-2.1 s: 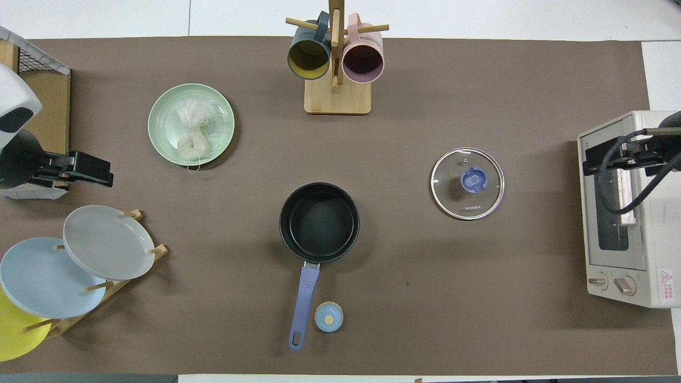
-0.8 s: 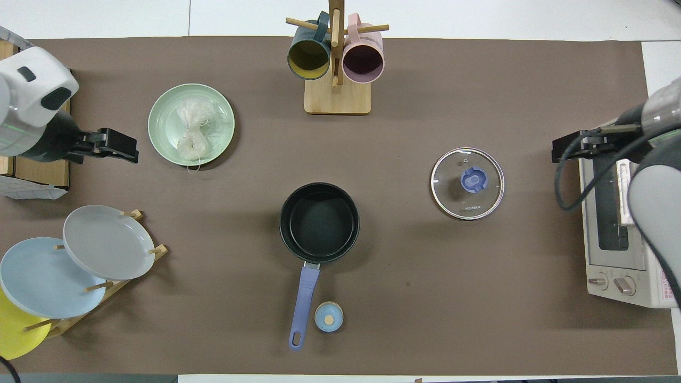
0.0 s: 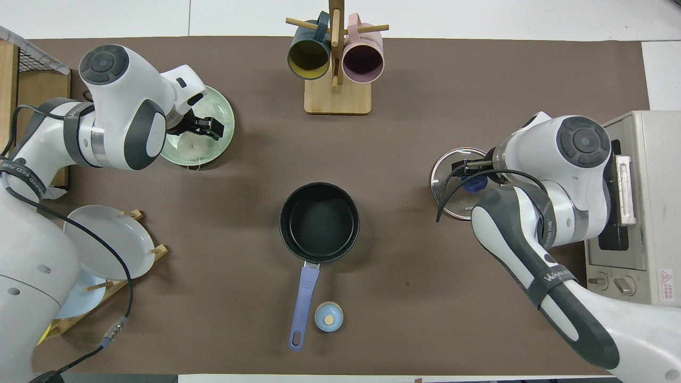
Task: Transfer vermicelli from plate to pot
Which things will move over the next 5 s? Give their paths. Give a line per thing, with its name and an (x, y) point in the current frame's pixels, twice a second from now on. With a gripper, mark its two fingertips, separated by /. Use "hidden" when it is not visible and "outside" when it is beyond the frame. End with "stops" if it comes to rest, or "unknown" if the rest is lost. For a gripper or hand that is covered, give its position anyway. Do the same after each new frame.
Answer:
white vermicelli bundle: (194, 129) (194, 129) (184, 119) (268, 188) (302, 214) (321, 224) (321, 225) (321, 224) hidden hidden hidden
glass lid with blue knob: (467, 183) (467, 183) (467, 183) (467, 183) (468, 183) (469, 183) (471, 178) (405, 190) hidden hidden hidden
robot's left gripper: (214, 133)/(178, 129) (197, 130)/(187, 128) (187, 120)/(177, 121) (266, 190)/(253, 191) (323, 230)/(313, 230) (328, 222)/(318, 222) (326, 210)/(294, 212) (195, 174)/(143, 177) (133, 174)/(78, 177) (105, 168)/(45, 172) (112, 171)/(54, 175)
robot's right gripper: (499, 169)/(460, 171) (492, 172)/(455, 174) (490, 172)/(456, 176) (488, 173)/(457, 177) (485, 173)/(459, 177) (486, 173)/(460, 177) (488, 164)/(459, 168) (432, 175)/(401, 175) (342, 220)/(310, 217) (330, 219)/(301, 216) (329, 219)/(300, 216)

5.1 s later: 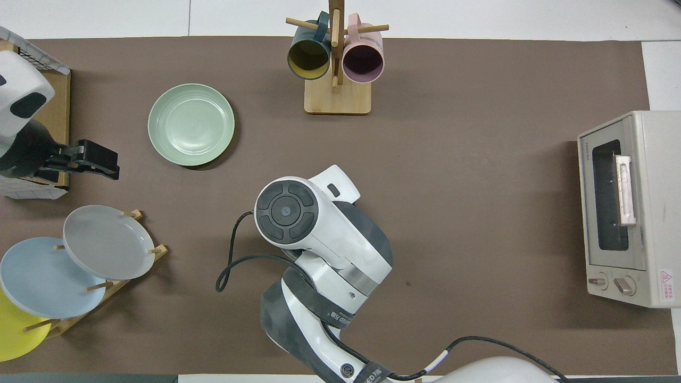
robot's right gripper: (329, 219)/(300, 216) (334, 218)/(305, 214) (334, 218)/(305, 214) (334, 217)/(305, 215) (334, 218)/(305, 215) (337, 219)/(296, 215) (371, 192)/(325, 187) (502, 148)/(447, 148) (607, 161)/(544, 161) (641, 162)/(580, 166) (641, 173)/(582, 176)

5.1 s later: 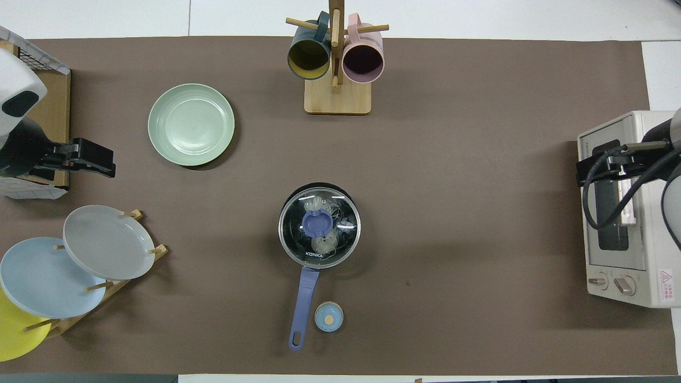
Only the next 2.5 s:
robot's right gripper: (642, 171)/(583, 174) (647, 170)/(588, 173) (667, 172)/(608, 171) (663, 171)/(603, 172) (668, 172)/(607, 173) (662, 171)/(601, 172)

